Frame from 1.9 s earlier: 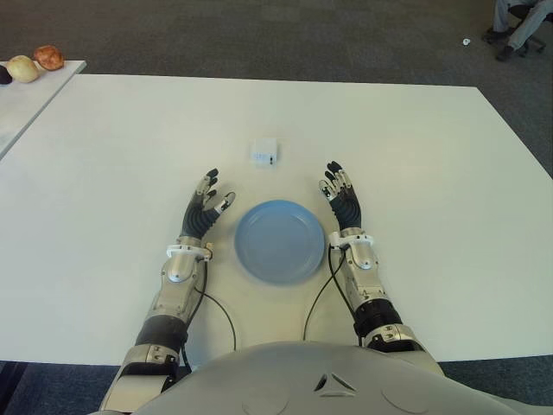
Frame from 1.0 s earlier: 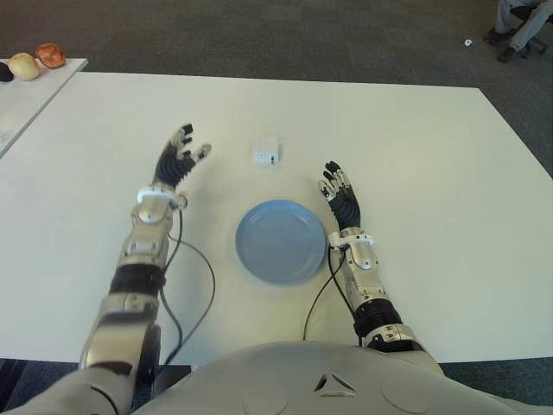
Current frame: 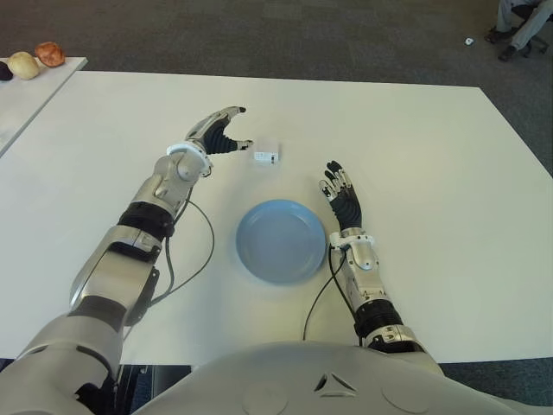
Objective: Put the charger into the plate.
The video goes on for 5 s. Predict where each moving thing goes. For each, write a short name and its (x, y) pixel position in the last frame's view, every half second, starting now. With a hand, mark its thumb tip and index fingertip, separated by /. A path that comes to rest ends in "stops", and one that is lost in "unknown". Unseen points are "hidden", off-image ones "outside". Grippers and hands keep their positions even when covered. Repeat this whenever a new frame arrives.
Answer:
white charger: (266, 151) (266, 151) (266, 151) (266, 151) (267, 149) (266, 148) (263, 148) (261, 149) (257, 155) (241, 169) (224, 185)
left robot hand: (251, 143)/(244, 109) (255, 166)/(263, 129) (260, 188)/(279, 153) (263, 185)/(280, 162) (268, 184)/(283, 162) (271, 183)/(283, 160) (273, 184)/(280, 158) (275, 185)/(277, 156) (262, 189)/(268, 161) (232, 205)/(245, 176) (220, 217)/(238, 190)

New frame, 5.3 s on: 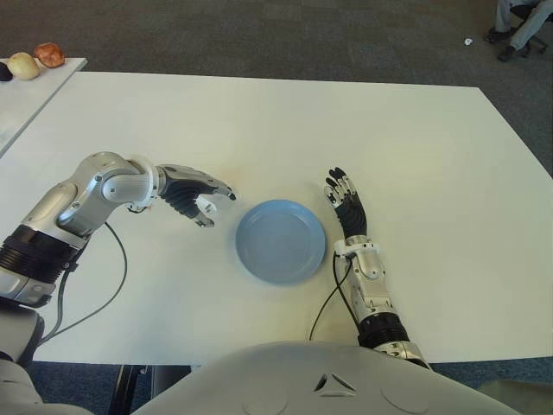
left robot hand: (213, 225)/(234, 198) (222, 209)/(241, 175) (233, 190)/(247, 147) (235, 169)/(225, 123) (233, 163)/(213, 124) (232, 167)/(210, 131) (232, 173)/(209, 138) (232, 179)/(208, 146) (233, 186)/(208, 155) (235, 196)/(211, 167) (237, 200)/(214, 173)

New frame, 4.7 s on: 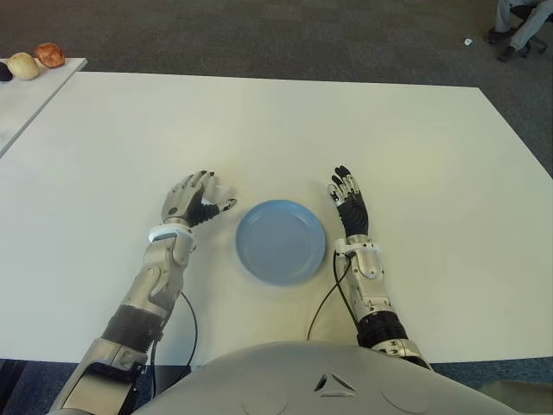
white charger: (216, 194) (218, 193) (222, 190) (224, 186) (225, 183) (223, 182) stops
left robot hand: (236, 201)/(213, 173) (238, 200)/(214, 174) (243, 199)/(220, 171) (244, 196)/(222, 168) (243, 195)/(222, 165) (239, 192)/(218, 163) (234, 186)/(213, 163) (229, 180)/(208, 163) (228, 179)/(207, 166) (230, 181)/(210, 163) (238, 190)/(220, 158)

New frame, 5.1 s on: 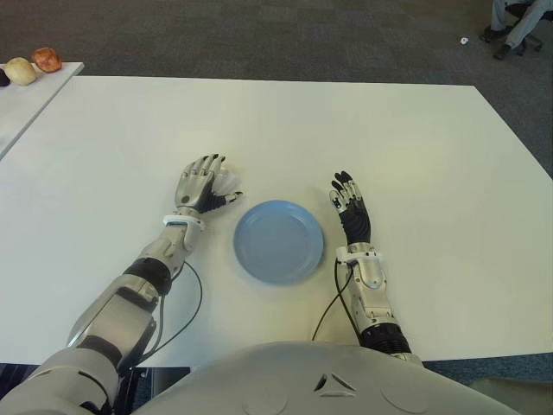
left robot hand: (241, 194)/(224, 157) (243, 197)/(229, 165) (246, 197)/(234, 168) (246, 197)/(235, 168) (246, 194)/(233, 166) (242, 192)/(229, 164) (240, 188)/(226, 162) stops

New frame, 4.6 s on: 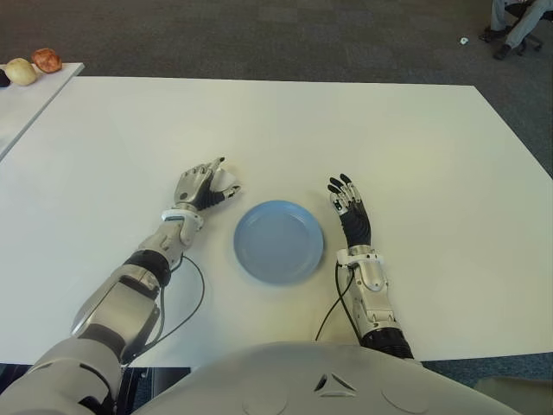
left robot hand: (239, 188)/(224, 158) (239, 189)/(225, 159) (239, 190)/(226, 160) (238, 192)/(226, 162) (238, 195)/(227, 165) (237, 195)/(227, 165) (237, 195)/(227, 166) (237, 196)/(224, 167) (238, 198)/(220, 170) (237, 201)/(219, 173) (235, 204)/(219, 176)

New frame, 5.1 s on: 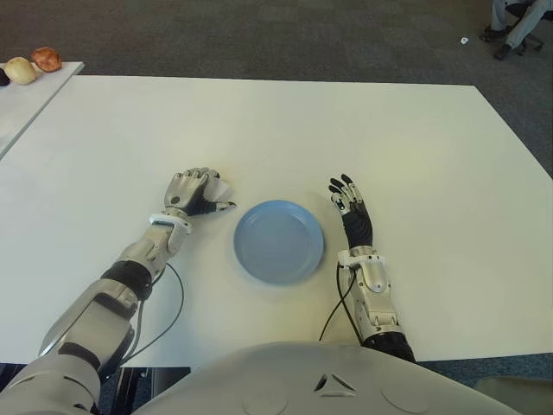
white charger: (213, 190) (212, 183) (211, 175) (214, 169) (221, 168) (234, 171) (255, 177) (267, 186) (280, 195) (278, 213) (273, 233)
left robot hand: (235, 205)/(219, 176) (234, 198)/(218, 168) (232, 191)/(217, 160) (234, 186)/(220, 153) (242, 186)/(229, 151) (254, 191)/(242, 154) (275, 199)/(264, 160) (287, 209)/(277, 169) (300, 219)/(291, 178) (301, 228)/(297, 184) (300, 236)/(300, 189)

